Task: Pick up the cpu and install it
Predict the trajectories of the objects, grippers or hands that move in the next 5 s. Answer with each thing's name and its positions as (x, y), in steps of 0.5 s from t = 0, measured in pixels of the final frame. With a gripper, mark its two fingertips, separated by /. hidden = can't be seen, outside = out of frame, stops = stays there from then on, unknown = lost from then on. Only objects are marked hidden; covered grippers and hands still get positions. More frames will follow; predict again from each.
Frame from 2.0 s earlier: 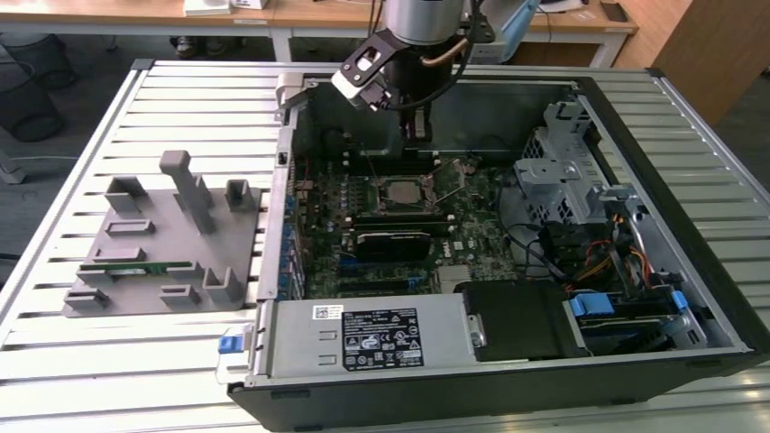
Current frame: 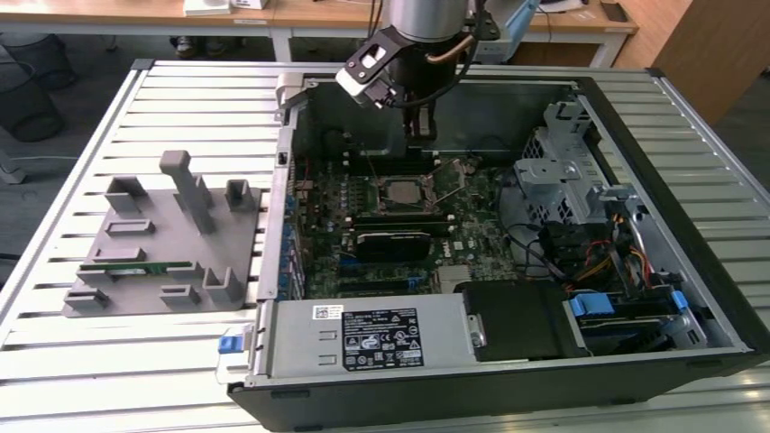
gripper: (412, 161)/(411, 160) (412, 158)/(412, 158) (413, 155)/(412, 154) (413, 154)/(413, 154) (416, 154)/(416, 154) (420, 154)/(419, 153) (423, 153)/(423, 153) (426, 153)/(426, 153) stops

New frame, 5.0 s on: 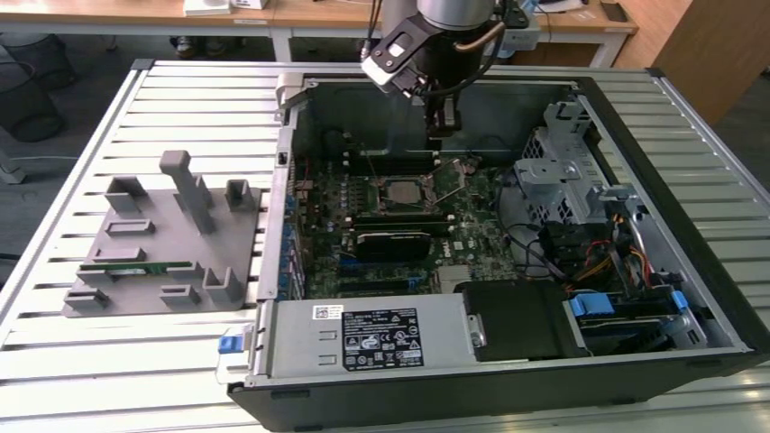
gripper: (431, 153)/(431, 153) (433, 153)/(433, 153) (434, 153)/(434, 152) (436, 153)/(436, 152) (438, 153)/(437, 152) (439, 153)/(439, 152) (441, 153)/(441, 152) (443, 153)/(443, 152) (444, 153)/(444, 152) stops

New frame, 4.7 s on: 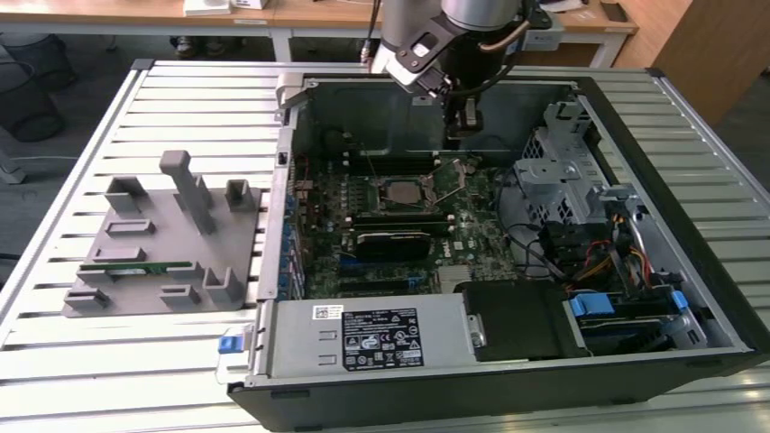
gripper: (448, 152)/(448, 152) (451, 153)/(451, 152) (455, 153)/(455, 153) (460, 154)/(460, 153) (460, 157)/(460, 157) (461, 158)/(461, 158) (461, 160)/(461, 160) (463, 161)/(463, 161) (467, 161)/(467, 161) stops

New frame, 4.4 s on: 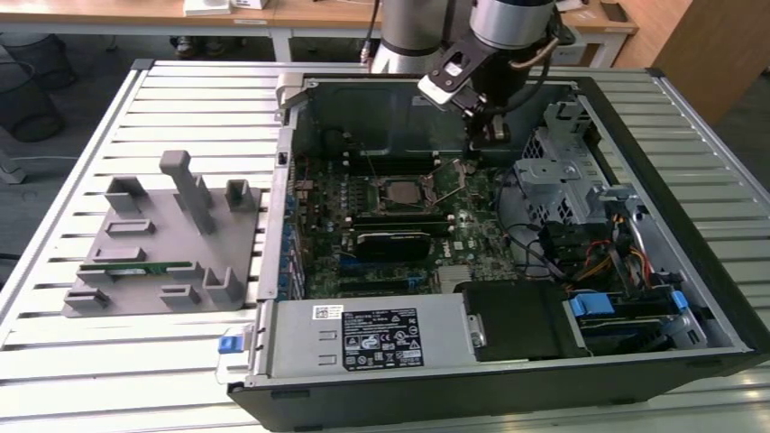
gripper: (468, 162)/(468, 162) (468, 164)/(468, 164) (468, 167)/(468, 167) (471, 168)/(471, 168) (472, 170)/(472, 170) (473, 172)/(473, 172) (473, 175)/(473, 175) (472, 178)/(472, 177) (469, 178)/(468, 177) stops

